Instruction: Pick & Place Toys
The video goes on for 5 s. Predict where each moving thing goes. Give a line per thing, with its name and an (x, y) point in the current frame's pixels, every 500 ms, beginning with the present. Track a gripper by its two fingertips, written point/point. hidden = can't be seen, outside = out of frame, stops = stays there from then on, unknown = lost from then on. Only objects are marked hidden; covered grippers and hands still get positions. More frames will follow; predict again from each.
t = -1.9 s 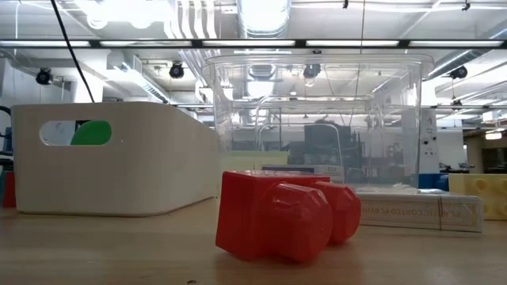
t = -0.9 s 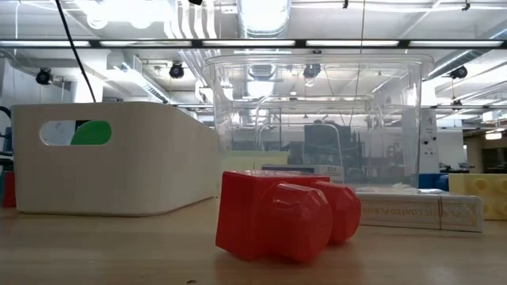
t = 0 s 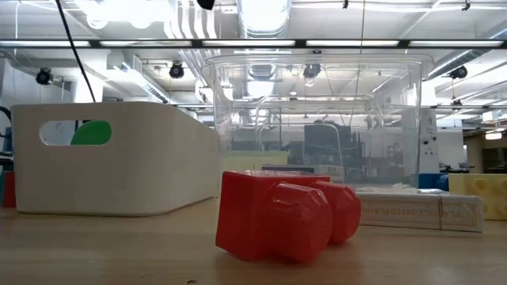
small orange toy: hidden (264, 0) (242, 40) hidden hidden hidden hidden hidden hidden hidden hidden
robot's left gripper: outside outside (231, 27)/(231, 27) (202, 108)/(202, 108) (190, 147)/(190, 147) (185, 159)/(185, 159) (186, 161)/(186, 161) (186, 162)/(186, 162) (182, 161)/(190, 162) (186, 150)/(199, 150) (152, 123)/(161, 126)
robot's right gripper: outside outside outside outside outside/(368, 17) (364, 39)/(380, 54) (366, 51)/(382, 65) stops

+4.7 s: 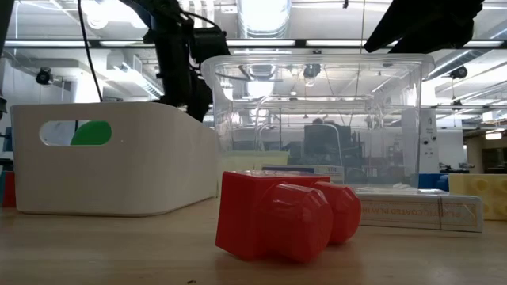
orange rectangular block: hidden hidden hidden hidden hidden hidden hidden (89, 153) (105, 106) (131, 58) (173, 55)
robot's left gripper: (182, 144)/(195, 144) (134, 114)/(141, 117) (79, 136)/(86, 144) (62, 164)/(65, 173) (71, 178)/(72, 186) (70, 185)/(71, 191) (75, 185)/(77, 189) (67, 161)/(68, 165) (68, 109)/(66, 111) (118, 62)/(121, 60) (163, 64)/(168, 62)
robot's right gripper: (366, 51)/(381, 64) (373, 58)/(385, 70) (375, 63)/(386, 73) (375, 62)/(385, 73) (374, 61)/(383, 71) (373, 60)/(383, 71) (374, 60)/(383, 72) (374, 59)/(382, 71) stops

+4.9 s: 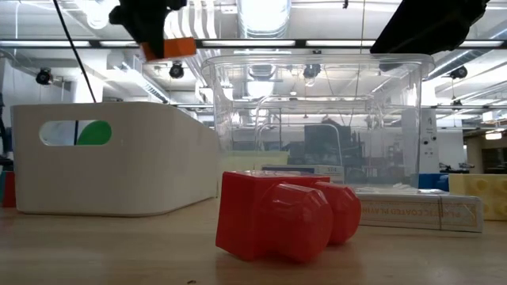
orange rectangular block: (168, 50) (193, 78) (212, 96) hidden hidden hidden hidden hidden hidden hidden hidden
robot's left gripper: (153, 60)/(159, 58) (185, 85)/(190, 84) (197, 110)/(201, 110) (189, 146)/(191, 147) (179, 164)/(181, 167) (179, 167)/(181, 169) (176, 167)/(183, 172) (169, 165)/(177, 172) (178, 145)/(189, 149) (179, 114)/(187, 113) (152, 85)/(158, 94)

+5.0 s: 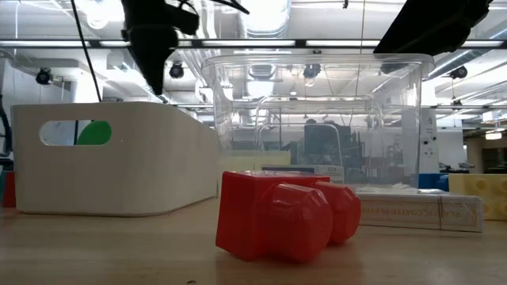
robot's left gripper: (152, 85)/(158, 94) (113, 107)/(110, 126) (41, 100)/(6, 90) outside outside outside outside outside outside outside outside

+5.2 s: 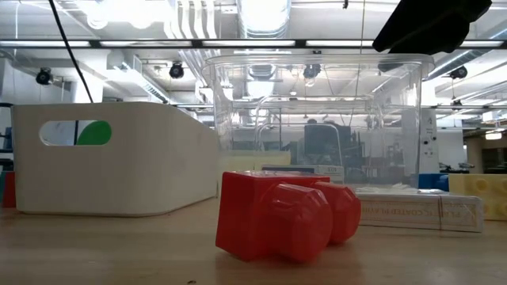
large red foam die: hidden hidden hidden (2, 12) (36, 9) (72, 27) (87, 57) (99, 78) (109, 94) (105, 120) (102, 131)
green rounded toy: (97, 144) (97, 144) (97, 144) (97, 144) (97, 144) (97, 144) (100, 147) (107, 151) (113, 154) hidden hidden
robot's left gripper: outside outside outside outside outside outside (105, 28)/(97, 25) (116, 43)/(110, 42) (125, 58)/(119, 58) (117, 86)/(112, 87) (116, 95)/(111, 96)

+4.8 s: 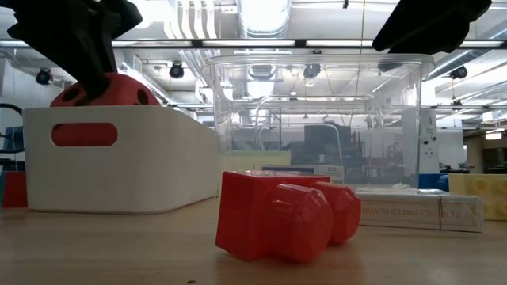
large red foam die: (104, 128) (99, 134) (96, 136) (96, 136) (95, 136) (95, 136) (95, 136) (93, 137) (86, 159) stops
robot's left gripper: (117, 92)/(112, 93) (113, 102)/(107, 103) (113, 102)/(102, 103) (122, 100)/(90, 102) (131, 78)/(90, 74) (115, 56)/(112, 55) (113, 75)/(113, 75) (117, 91)/(117, 91) (102, 97)/(102, 97) (106, 72)/(106, 72) (70, 13)/outside

